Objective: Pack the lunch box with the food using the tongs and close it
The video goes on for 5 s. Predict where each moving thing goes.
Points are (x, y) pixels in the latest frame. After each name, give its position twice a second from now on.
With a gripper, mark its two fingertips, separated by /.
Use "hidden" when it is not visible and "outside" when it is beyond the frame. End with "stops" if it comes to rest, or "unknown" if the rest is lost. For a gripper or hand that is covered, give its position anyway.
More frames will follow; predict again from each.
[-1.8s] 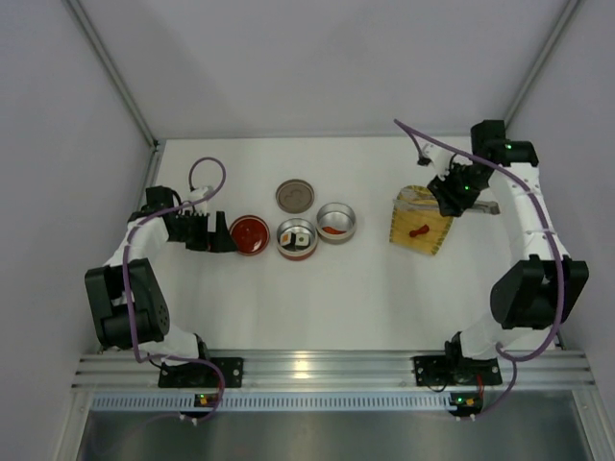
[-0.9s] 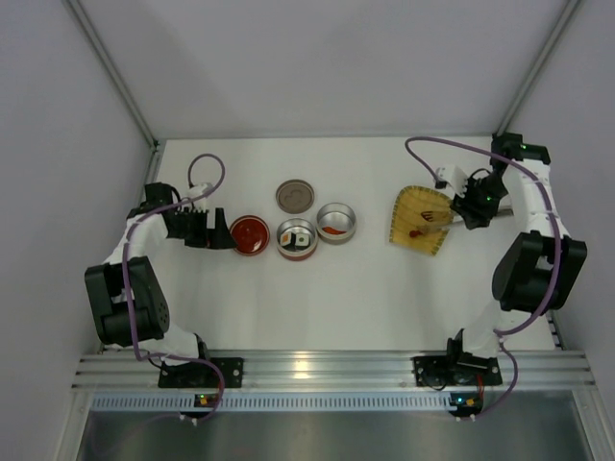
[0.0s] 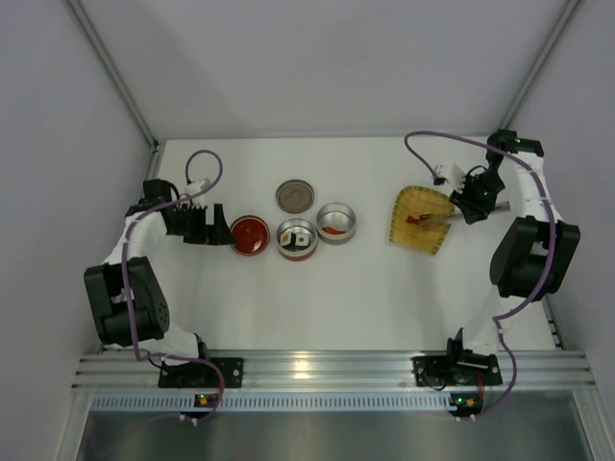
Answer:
metal tongs: (460, 213) (432, 201) (404, 200) (390, 204) (392, 196) (454, 179) (491, 204) (477, 215) (475, 223) stops
red toy sausage: (416, 220) (379, 204) (349, 205) (338, 218) (340, 224) stops
robot's left gripper: (213, 239)/(235, 241) (213, 239)/(235, 241) (214, 240)/(236, 241) (215, 242)/(237, 243) (215, 242)/(237, 243) (213, 241)/(235, 243) (211, 232)/(233, 234) (212, 235)/(234, 237) (211, 236)/(234, 238) (201, 231)/(226, 234) (209, 234)/(230, 235)
robot's right gripper: (468, 223)/(469, 217) (456, 205)/(459, 198) (397, 210)/(398, 203) (388, 216)/(390, 210) (384, 216)/(387, 206) (457, 191)/(465, 186) (484, 212)/(494, 211) (469, 224)/(483, 223) (464, 237)/(485, 234) (469, 195)/(501, 188) (402, 217)/(426, 196)

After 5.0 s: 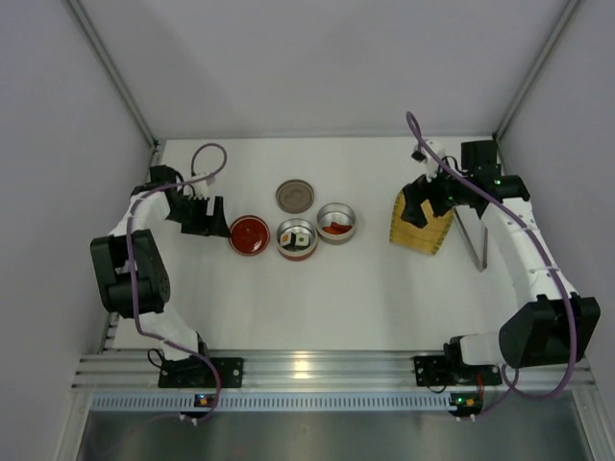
round red lid: (249, 235) (249, 235) (250, 235) (250, 231) (234, 217) (240, 220) (245, 231) (256, 238) (259, 239) (259, 241) (256, 230)
robot's left gripper: (209, 234)/(230, 235) (223, 240)/(239, 238) (237, 239)/(246, 235) (244, 242)/(247, 240) (224, 222)/(225, 220) (232, 227)/(232, 222) (238, 244)/(238, 239) (250, 250)/(250, 244) stops
robot's right gripper: (402, 217)/(426, 196) (379, 232)/(397, 212) (373, 231)/(391, 212) (362, 231)/(378, 213) (342, 224)/(356, 208) (312, 237)/(321, 220) (300, 250)/(305, 233) (285, 249)/(287, 244) (272, 253)/(272, 246) (267, 248)/(267, 241) (327, 222)/(329, 212)

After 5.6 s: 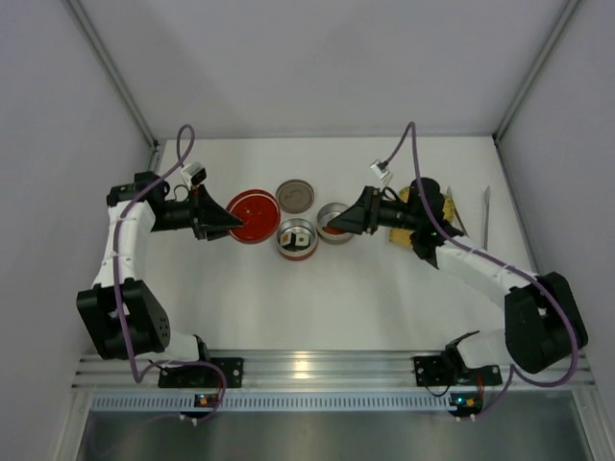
round red lid: (253, 216) (252, 204) (248, 192) (246, 191) (243, 190) (250, 192) (280, 196) (319, 200) (324, 216) (322, 234) (320, 247)
robot's left gripper: (244, 227)/(243, 223) (243, 217)/(242, 211) (241, 208)/(240, 201) (240, 207)/(238, 200) (239, 208)/(237, 202) (249, 216)/(248, 210) (249, 227)/(246, 203) (217, 202)/(233, 204) (246, 185)/(263, 198) (289, 203)/(301, 218) (293, 225)/(303, 245)
robot's right gripper: (328, 222)/(334, 221) (278, 188)/(282, 193) (254, 199)/(257, 207) (244, 196)/(247, 203) (237, 198)/(240, 203) (238, 198)/(238, 199) (282, 193)/(282, 194) (328, 181)/(329, 180) (331, 198)/(331, 196) (317, 221)/(317, 220) (316, 233)/(316, 232)

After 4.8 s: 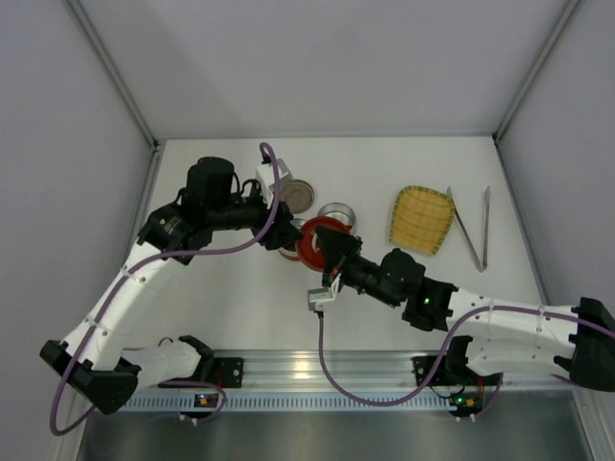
round red lid: (322, 243) (318, 254) (316, 255) (316, 250) (314, 248) (313, 247) (307, 241) (300, 231) stops
robot's left gripper: (293, 216)/(304, 234) (295, 232)/(305, 252) (302, 238)/(311, 255) (300, 248)/(307, 263) (303, 248)/(309, 259) (303, 248)/(304, 249) (298, 241)/(299, 242) (291, 230)/(292, 231) (293, 230)/(294, 231) (291, 231)/(292, 232) (293, 235)/(294, 236)
robot's right gripper: (316, 228)/(316, 227) (311, 239)/(311, 238) (303, 243)/(303, 242) (305, 237)/(305, 236) (303, 235)/(303, 234) (303, 235)/(303, 234) (309, 246)/(306, 230) (339, 224)/(348, 187) (404, 193)/(433, 161) (410, 193)/(443, 163) (407, 196)/(440, 167)

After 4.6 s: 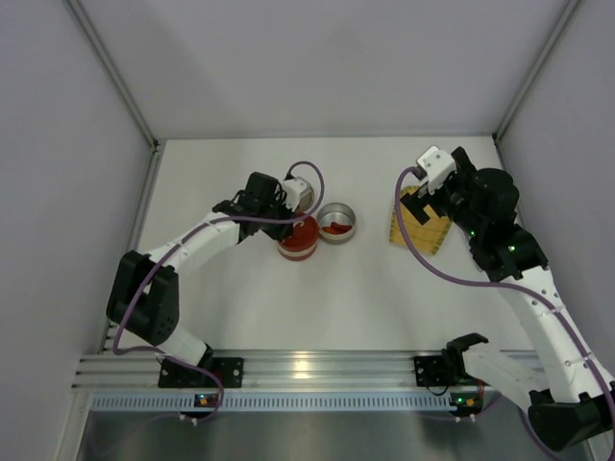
robot's left gripper: (291, 231)/(292, 232) (293, 235)/(294, 236) (294, 233)/(295, 234) (294, 235)/(295, 236) (292, 236)/(293, 237) (288, 245)/(289, 245) (284, 247)/(289, 250) (287, 238)/(293, 241) (289, 239)/(295, 242) (295, 234)/(296, 235) (294, 235)/(294, 236)
robot's right gripper: (410, 193)/(443, 164) (406, 196)/(439, 168) (405, 198)/(438, 170) (405, 199)/(437, 171) (404, 201)/(436, 173) (403, 202)/(435, 174) (402, 203)/(433, 174) (401, 203)/(433, 175) (402, 204)/(434, 175) (401, 206)/(432, 178) (401, 210)/(431, 182)

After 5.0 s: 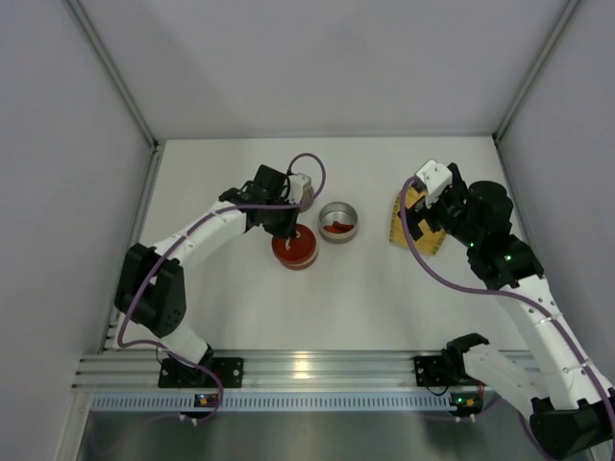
round red lid: (294, 243) (292, 237) (298, 241) (297, 241) (298, 241) (298, 241) (295, 246) (301, 251) (301, 251) (302, 252) (304, 261)
red steel container with sushi: (297, 248) (297, 248) (297, 248) (297, 248) (297, 248) (297, 248) (296, 250) (301, 255) (301, 255) (302, 255) (304, 265)
robot's left gripper: (293, 235)/(294, 235) (288, 229)/(290, 229) (294, 231)/(296, 231) (294, 232)/(296, 232) (296, 232)/(298, 232) (296, 233)/(297, 233) (294, 237)/(295, 237) (300, 240)/(301, 240) (301, 241)/(302, 242) (303, 243)/(304, 243) (306, 254)/(306, 255)
robot's right gripper: (401, 211)/(431, 182) (401, 212)/(432, 184) (403, 216)/(434, 188) (404, 217)/(435, 189) stops

